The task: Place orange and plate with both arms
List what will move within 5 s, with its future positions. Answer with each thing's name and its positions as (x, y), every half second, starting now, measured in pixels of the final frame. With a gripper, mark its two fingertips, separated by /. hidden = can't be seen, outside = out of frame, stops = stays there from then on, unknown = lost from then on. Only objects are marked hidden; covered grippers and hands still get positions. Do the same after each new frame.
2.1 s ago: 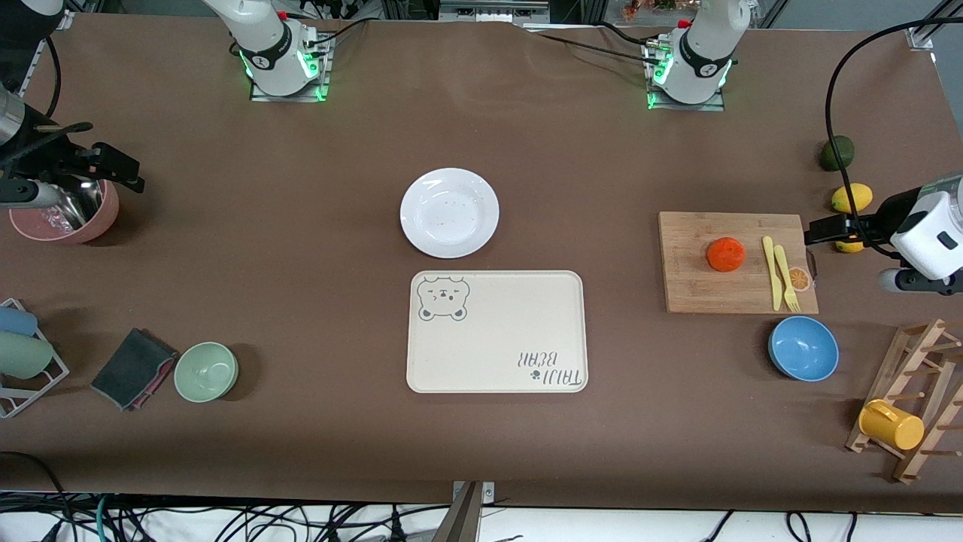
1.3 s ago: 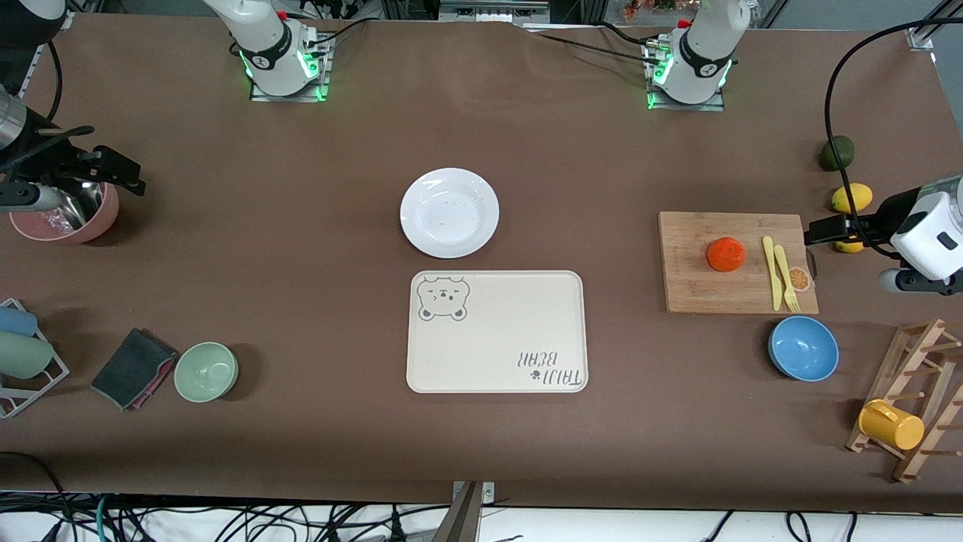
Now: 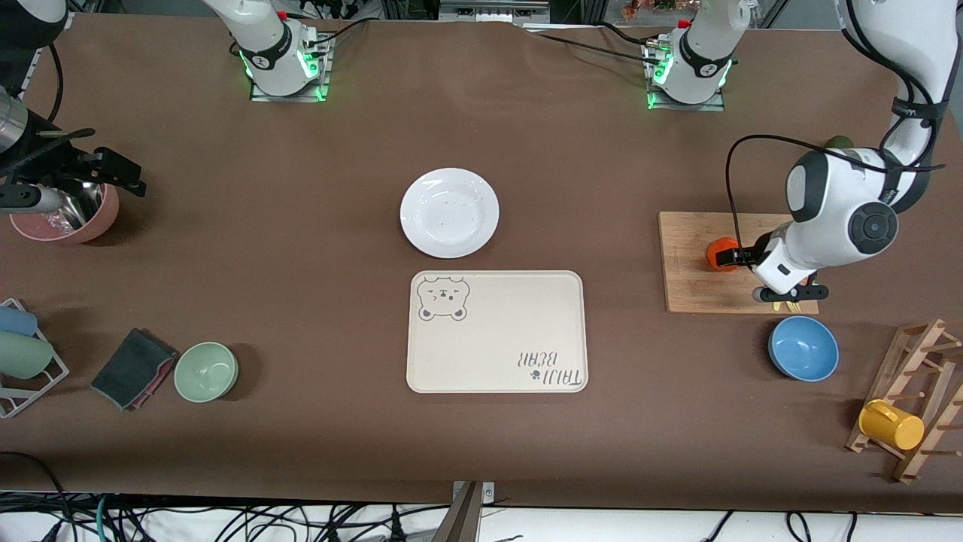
orange: (725, 254) (725, 254) (723, 254) (664, 252) (629, 250) hidden hidden hidden (456, 206) stops
robot's left gripper: (719, 261)/(759, 259) (710, 253)/(748, 251) (710, 254)/(740, 252) (683, 259)/(713, 255) (553, 235)/(584, 226) (450, 204)/(479, 196) (439, 199)/(467, 190) (448, 222)/(486, 206) (596, 261)/(638, 237) (726, 288)/(770, 271) (804, 273)/(854, 267)

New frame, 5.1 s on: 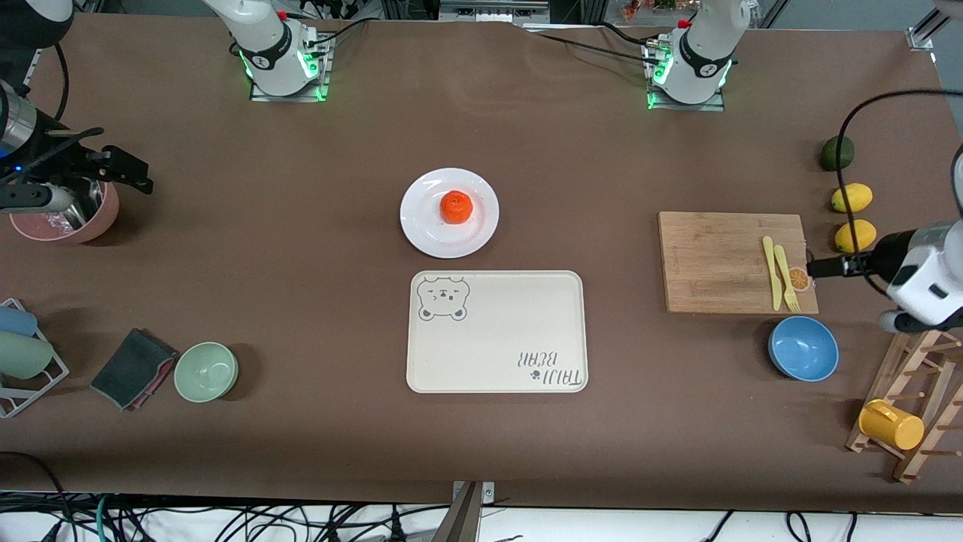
orange: (456, 206) (456, 206) (456, 206) (456, 206) (456, 206) (457, 206) (469, 204) (463, 209) (447, 241) (451, 281) (471, 309)
white plate: (450, 212) (450, 212) (450, 212) (450, 212) (450, 212) (451, 212) (461, 209) (455, 214) (439, 244) (442, 284) (462, 312)
robot's left gripper: (810, 268)/(860, 263) (817, 223)/(876, 225) (813, 226)/(870, 228) (813, 232)/(871, 235) stops
robot's right gripper: (91, 189)/(148, 188) (208, 204)/(256, 194) (318, 208)/(350, 202) (379, 223)/(403, 217) (395, 225)/(413, 214) (409, 225)/(425, 215) (423, 218)/(426, 216) (422, 218)/(423, 217) (389, 245)/(390, 245) (406, 299)/(407, 298) (441, 328)/(441, 328)

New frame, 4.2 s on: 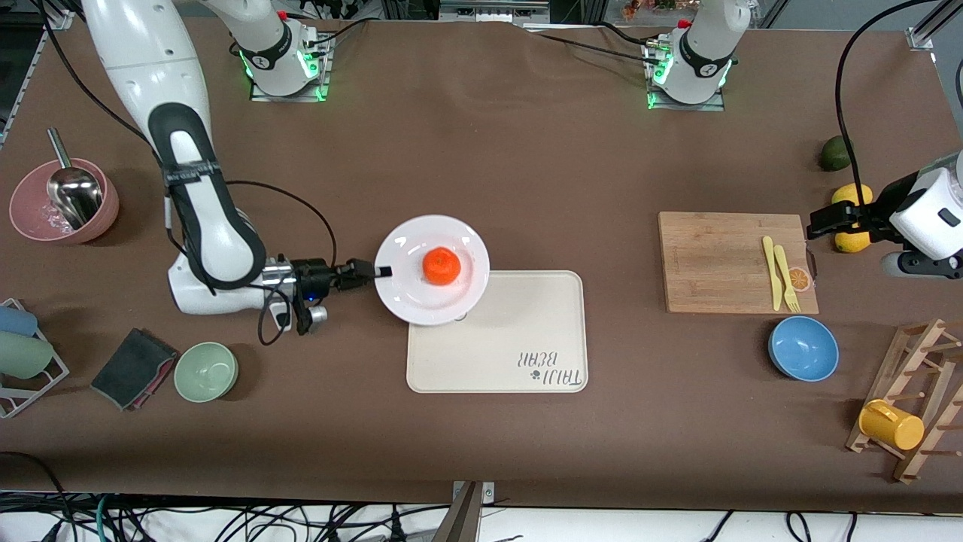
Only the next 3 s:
orange: (441, 267) (461, 294) (480, 322) (489, 334) stops
white plate: (432, 269) (451, 297) (471, 325) (480, 337) stops
robot's left gripper: (811, 233)/(868, 235) (809, 233)/(867, 236) (806, 234)/(862, 237) (799, 237)/(855, 240) (797, 237)/(853, 241) (794, 237)/(850, 241) (787, 238)/(843, 242)
robot's right gripper: (389, 271)/(390, 270) (429, 318)/(430, 318) (435, 334)/(439, 332) (389, 340)/(416, 324) (308, 307)/(348, 287) (228, 216)/(279, 208) (109, 237)/(169, 240)

